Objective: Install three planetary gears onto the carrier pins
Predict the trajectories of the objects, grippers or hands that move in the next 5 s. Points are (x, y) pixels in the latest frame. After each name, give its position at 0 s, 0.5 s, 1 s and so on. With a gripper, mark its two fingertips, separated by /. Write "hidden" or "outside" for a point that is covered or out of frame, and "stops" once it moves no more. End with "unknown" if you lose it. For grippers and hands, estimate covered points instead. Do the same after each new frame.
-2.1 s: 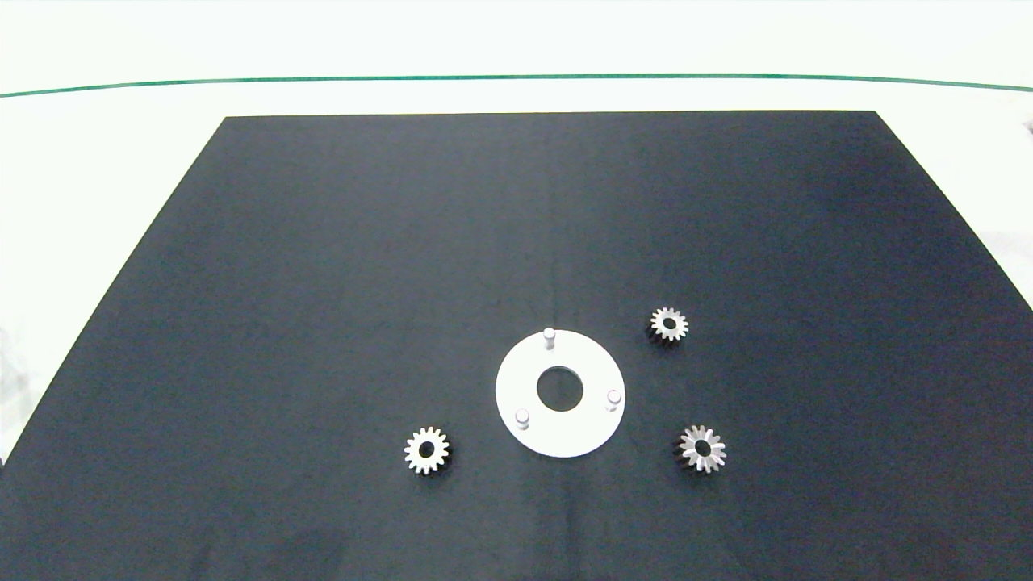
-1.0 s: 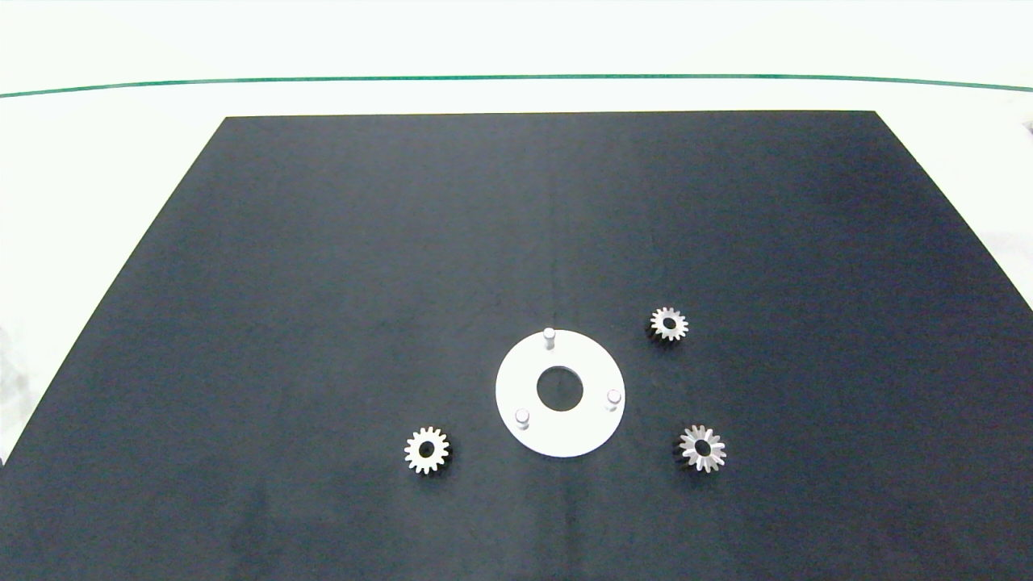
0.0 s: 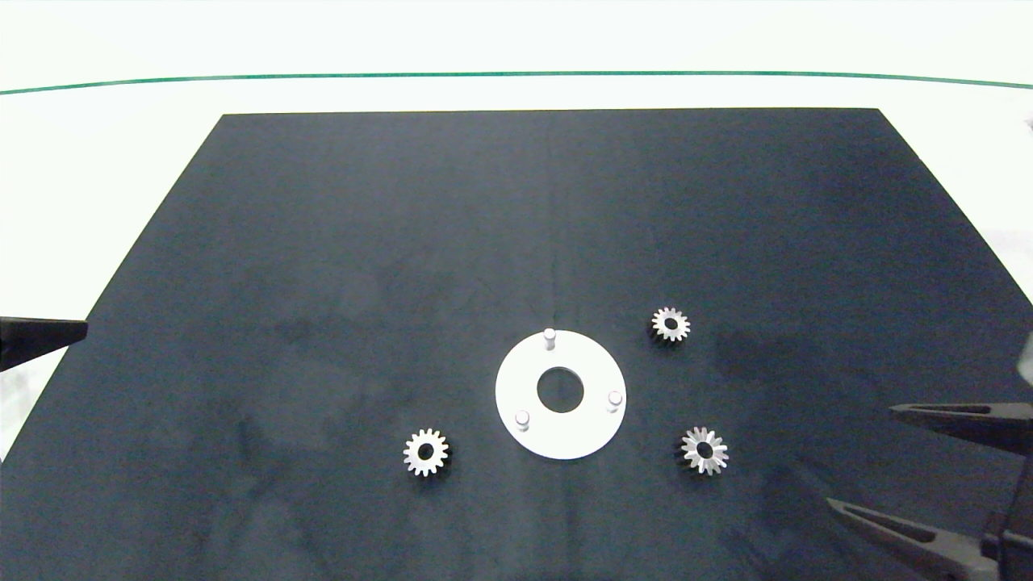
small silver gear: (702, 450) (702, 450) (702, 450) (702, 450) (702, 450) (702, 450) (702, 450) (702, 450) (702, 450) (703, 447) (688, 400)
robot's left gripper: outside/(71, 321) outside/(77, 334) outside/(67, 333) outside/(55, 334) outside/(50, 333) outside/(45, 336) outside/(43, 335) outside/(39, 334) stops
robot's right gripper: (846, 497)/(908, 409) (740, 480)/(795, 393) (701, 479)/(751, 396) (678, 484)/(726, 399) (661, 483)/(708, 400) (664, 479)/(703, 410) (679, 476)/(711, 420) (686, 465)/(712, 424) (689, 466)/(707, 436) (695, 458)/(706, 440) (682, 407)/(692, 391)

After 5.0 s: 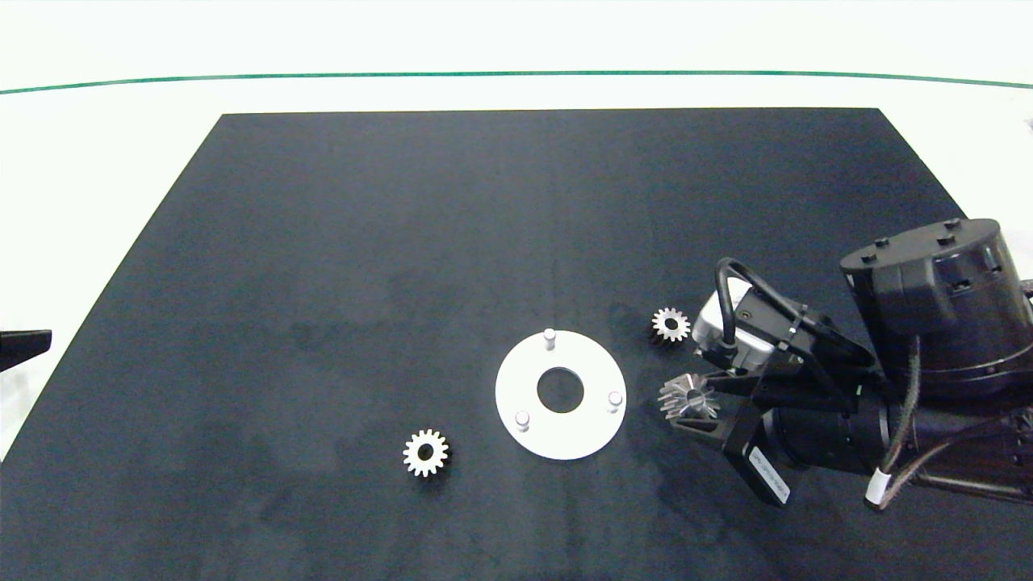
small silver gear: (688, 400) (658, 397) (629, 394) (621, 395) (620, 395) stops
robot's right gripper: (682, 407)/(692, 391) (633, 385)/(644, 369) (619, 398)/(629, 382) (614, 399)/(625, 384) (613, 399)/(623, 384) (614, 402)/(624, 387) (595, 433)/(648, 358) (595, 417)/(652, 346) (633, 320)/(701, 274) (651, 318)/(717, 276) (640, 331)/(702, 290)

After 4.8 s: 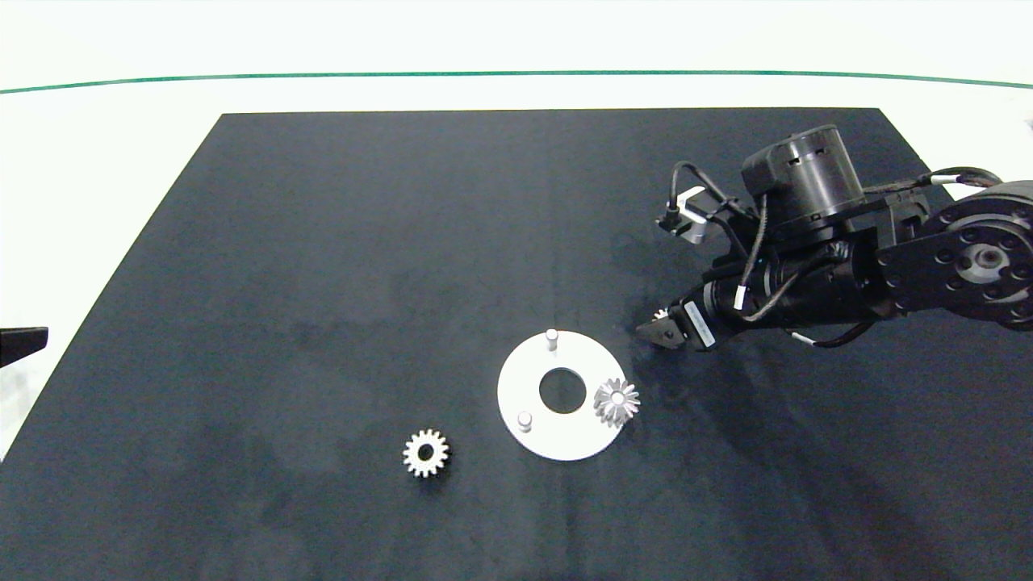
small silver gear: (670, 326) (670, 326) (670, 326) (670, 326) (669, 325) (667, 322) (651, 320) (591, 303) (571, 307) (563, 316) (555, 326)
robot's right gripper: (643, 323)/(707, 281) (639, 335)/(698, 295) (644, 336)/(694, 304) (650, 332)/(691, 308) (658, 330)/(688, 312) (656, 325)/(677, 313) (647, 324)/(662, 315) (584, 305)/(599, 294) (538, 320)/(553, 309) (543, 330)/(558, 319) (545, 332)/(560, 321)

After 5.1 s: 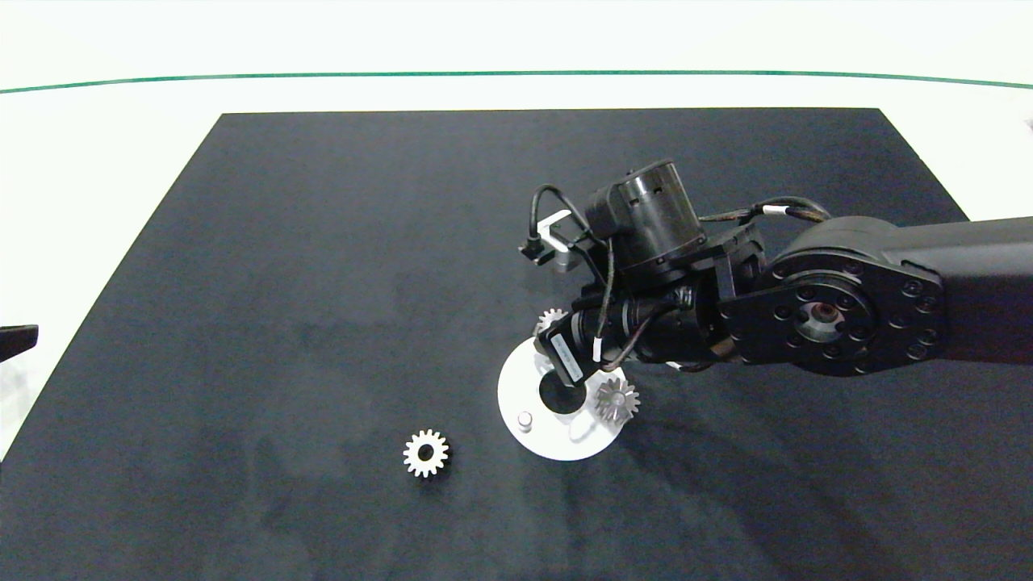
robot's left gripper: outside/(21, 329) outside/(21, 329) outside/(20, 329) outside/(20, 329) outside/(29, 331) (12, 318)/(134, 371) (214, 345)/(297, 422) (336, 376)/(406, 445) (378, 420)/(445, 503) (390, 414)/(449, 494) (383, 411)/(439, 484)
robot's right gripper: (545, 333)/(560, 322) (545, 336)/(560, 325) (545, 336)/(560, 325) (518, 357)/(584, 309) (536, 362)/(603, 311) (703, 379)/(783, 314) (895, 370)/(985, 290) (980, 371)/outside (975, 376)/outside (969, 391)/outside (969, 392)/outside

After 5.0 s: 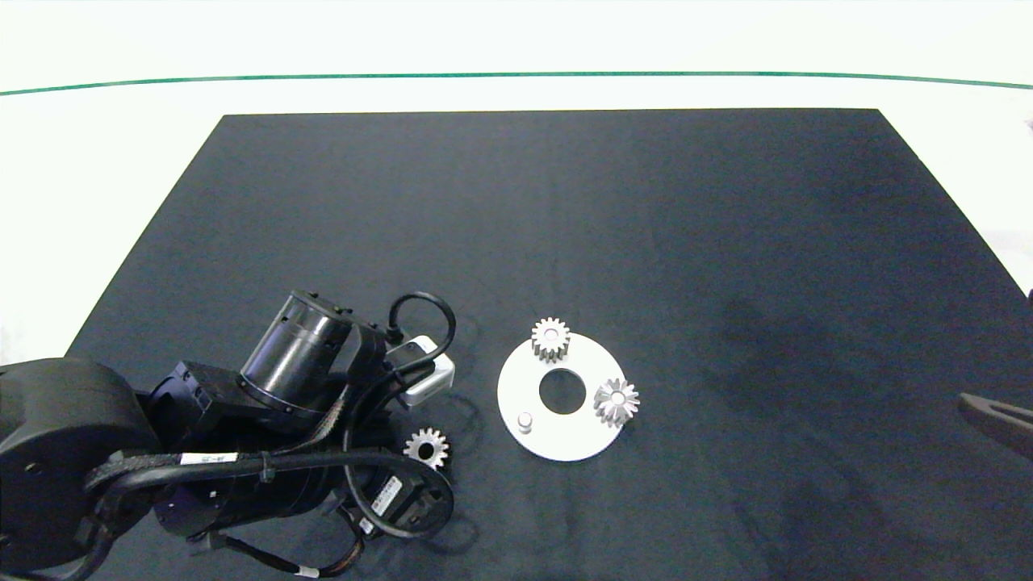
small silver gear: (426, 452) (426, 452) (426, 452) (430, 454) (437, 458) (459, 449) (510, 421) (525, 420) (537, 423) (534, 414) (529, 414)
robot's left gripper: (383, 411)/(439, 484) (394, 413)/(442, 474) (404, 425)/(441, 474) (415, 431)/(444, 469) (429, 439)/(449, 465) (453, 430)/(466, 449) (506, 396)/(520, 416) (522, 406)/(535, 425) (529, 407)/(542, 427) (529, 399)/(542, 418) (524, 396)/(536, 415)
robot's right gripper: (969, 392)/outside (967, 393)/outside (962, 397)/(1031, 294) (951, 404)/(1018, 299) (944, 407)/(1012, 302) (948, 404)/(1016, 299) stops

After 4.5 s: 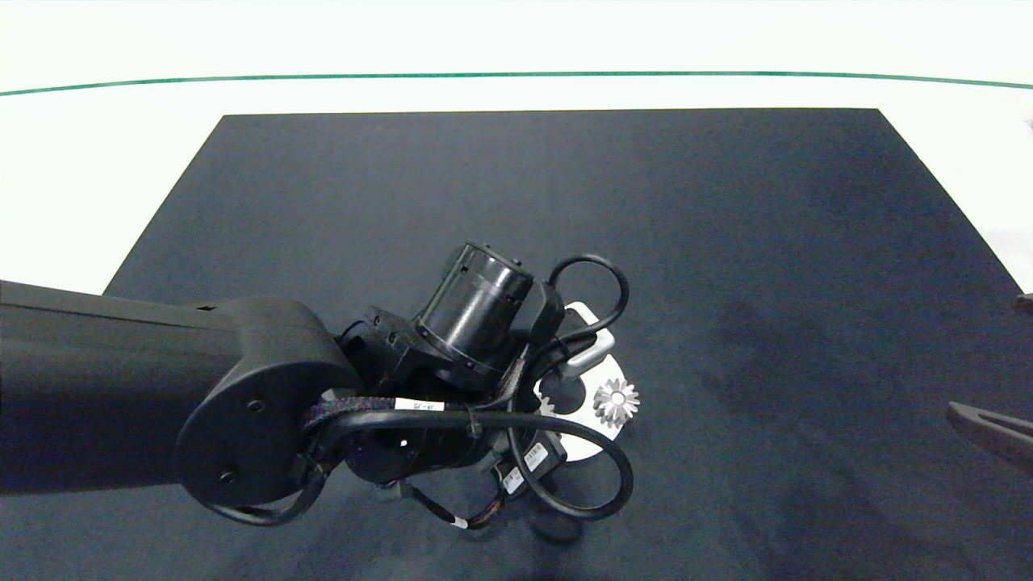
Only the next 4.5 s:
robot's left gripper: (528, 399)/(541, 418) (523, 395)/(536, 414) (520, 399)/(533, 418) (526, 394)/(539, 413) (521, 400)/(534, 419) (499, 373)/(556, 458) (486, 355)/(546, 436) (307, 267)/(398, 327) outside/(52, 329) outside
robot's right gripper: (957, 401)/(1024, 296) (955, 403)/(1023, 298) (954, 403)/(1022, 298) (955, 403)/(1023, 298) (957, 403)/(1024, 297) (955, 404)/(1022, 299) (959, 402)/(1026, 297) outside outside outside

